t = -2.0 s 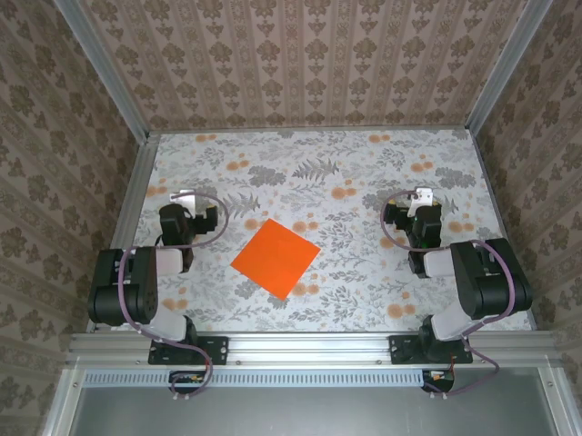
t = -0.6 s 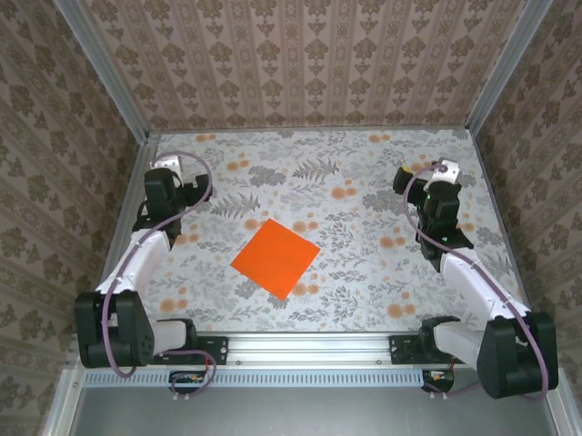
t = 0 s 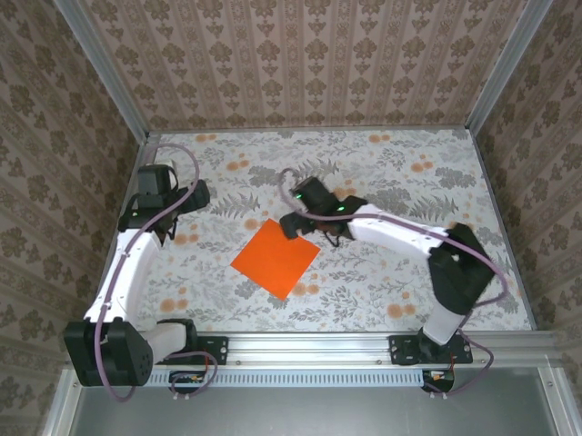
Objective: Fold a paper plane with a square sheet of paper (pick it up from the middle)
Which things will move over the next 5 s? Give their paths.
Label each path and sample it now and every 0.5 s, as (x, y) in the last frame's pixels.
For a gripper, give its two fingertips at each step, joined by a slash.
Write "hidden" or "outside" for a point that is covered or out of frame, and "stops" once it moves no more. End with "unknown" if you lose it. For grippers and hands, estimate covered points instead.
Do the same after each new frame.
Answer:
orange square sheet of paper: (276, 258) (276, 258) (277, 253) (312, 234) (326, 226) (327, 226) (328, 225) (309, 222) (293, 221) (300, 226) (303, 228)
robot's left gripper: (166, 199)/(199, 189) (156, 205)/(189, 194) (156, 205)/(190, 194) (157, 206)/(191, 195) (170, 215)/(201, 203) (177, 214)/(207, 203) (177, 215)/(208, 204) (190, 217)/(218, 207) (251, 221)/(265, 217) (283, 224)/(289, 222) (293, 226)/(293, 226)
robot's right gripper: (289, 223)/(318, 210) (275, 249)/(297, 227) (282, 239)/(305, 219) (332, 216)/(360, 207) (310, 219)/(339, 212) (312, 226)/(340, 219) (314, 226)/(339, 219) (307, 225)/(315, 225) (293, 216)/(298, 218) (302, 224)/(307, 226) (305, 226)/(309, 227)

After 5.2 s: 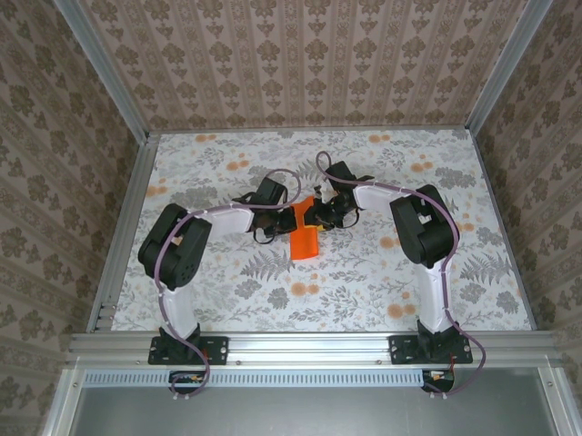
robot's left gripper: (293, 227)/(293, 227) (293, 228)/(293, 228) (295, 227)/(295, 227) (294, 229)/(296, 228) (274, 216)/(282, 213) (268, 220)/(276, 216) (268, 219)/(276, 216) (286, 225)/(292, 223) (295, 229)/(300, 228) stops
robot's right gripper: (305, 226)/(309, 228) (305, 220)/(317, 224) (309, 227)/(323, 230) stops

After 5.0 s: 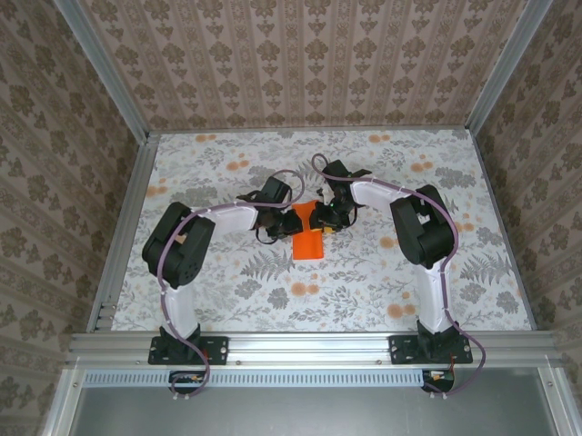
robot's right gripper: (314, 230)/(322, 232) (313, 230)/(322, 232) (315, 216)/(322, 218) (308, 229)/(311, 230) (316, 230)/(318, 231) (315, 235)/(318, 235) (316, 243)/(318, 243) (318, 254)/(320, 254) (320, 254)/(322, 254) (308, 219)/(310, 220) (312, 216)/(314, 217)

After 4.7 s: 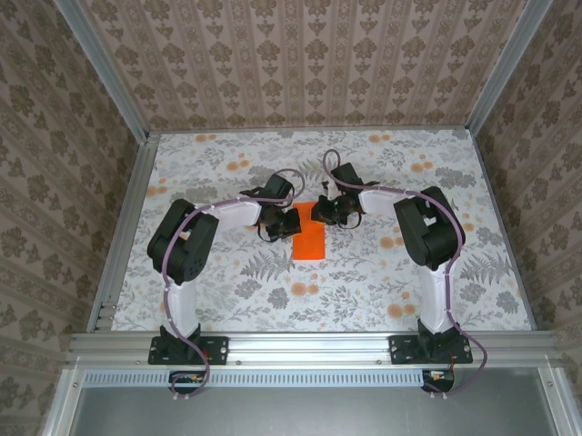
robot's left gripper: (296, 234)/(297, 234) (296, 234)/(297, 234) (296, 234)/(297, 234) (296, 234)/(297, 234) (296, 234)/(297, 234) (296, 234)/(297, 234) (296, 237)/(297, 236) (310, 208)/(311, 208) (314, 214)/(315, 213) stops
robot's right gripper: (312, 219)/(314, 219) (313, 212)/(315, 213) (312, 207)/(313, 208) (311, 201)/(313, 202) (315, 197)/(317, 198) (318, 220)/(319, 220) (318, 229)/(319, 230) (317, 233)/(318, 234) (317, 234)/(318, 234) (317, 234)/(318, 234) (322, 245)/(323, 246)

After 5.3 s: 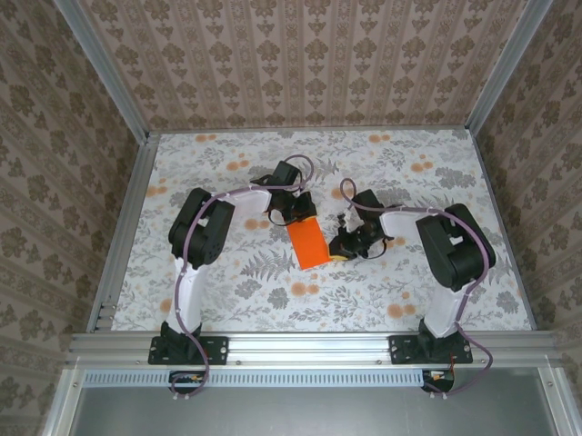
robot's left gripper: (313, 216)/(313, 216) (313, 216)/(313, 216) (313, 216)/(313, 216) (312, 215)/(313, 215) (311, 212)/(312, 212) (293, 197)/(295, 196) (254, 212)/(274, 203) (229, 234)/(256, 219) (237, 238)/(264, 225) (263, 242)/(289, 233) (286, 252)/(305, 242)
robot's right gripper: (329, 257)/(330, 257) (327, 238)/(329, 238) (318, 242)/(320, 242) (321, 244)/(322, 245) (322, 246)/(324, 247) (323, 252)/(325, 252) (310, 240)/(323, 239) (299, 252)/(311, 248) (304, 231)/(316, 232) (308, 213)/(320, 214) (313, 213)/(324, 214)

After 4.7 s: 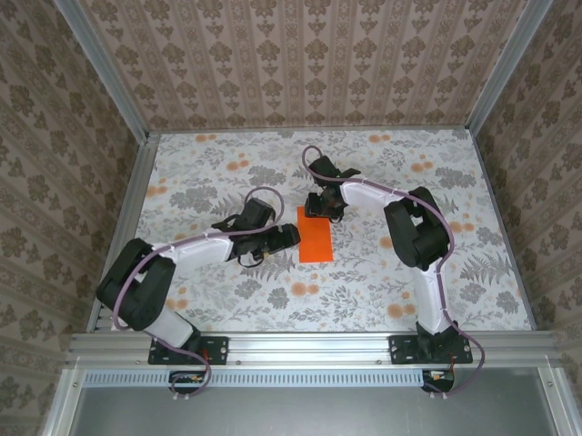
robot's left gripper: (272, 249)/(295, 239) (291, 254)/(309, 244) (300, 254)/(318, 243) (297, 255)/(317, 244) (300, 257)/(322, 247) (301, 258)/(323, 249) (300, 259)/(324, 249) (300, 259)/(324, 250) (303, 254)/(324, 247) (308, 247)/(322, 242) (308, 245)/(320, 240)

